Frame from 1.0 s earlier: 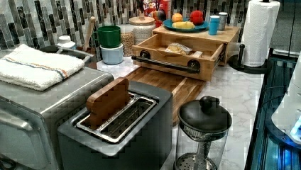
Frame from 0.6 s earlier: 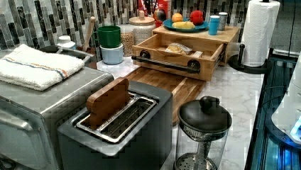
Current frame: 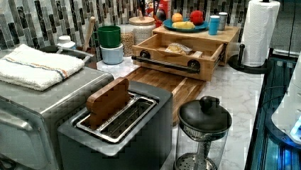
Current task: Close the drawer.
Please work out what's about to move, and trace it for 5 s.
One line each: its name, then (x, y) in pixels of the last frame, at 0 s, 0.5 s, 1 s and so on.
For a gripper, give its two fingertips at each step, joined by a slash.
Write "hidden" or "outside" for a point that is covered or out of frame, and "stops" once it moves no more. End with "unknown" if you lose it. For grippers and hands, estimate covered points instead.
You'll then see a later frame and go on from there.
wooden drawer with black handle: (179, 55) (179, 55) (179, 55) (179, 55) (179, 55) (179, 55) (179, 55) (183, 51) (187, 48) (192, 44) (194, 42)
black robot gripper: (142, 15)/(156, 13) (134, 25)/(151, 22) (145, 45)/(149, 43) (147, 61)/(150, 60) (146, 70)/(148, 69) (150, 73)/(152, 72) (157, 73)/(159, 72) (163, 68)/(165, 66) (167, 64)/(168, 62) (174, 57)/(176, 55) (177, 53)/(179, 52)

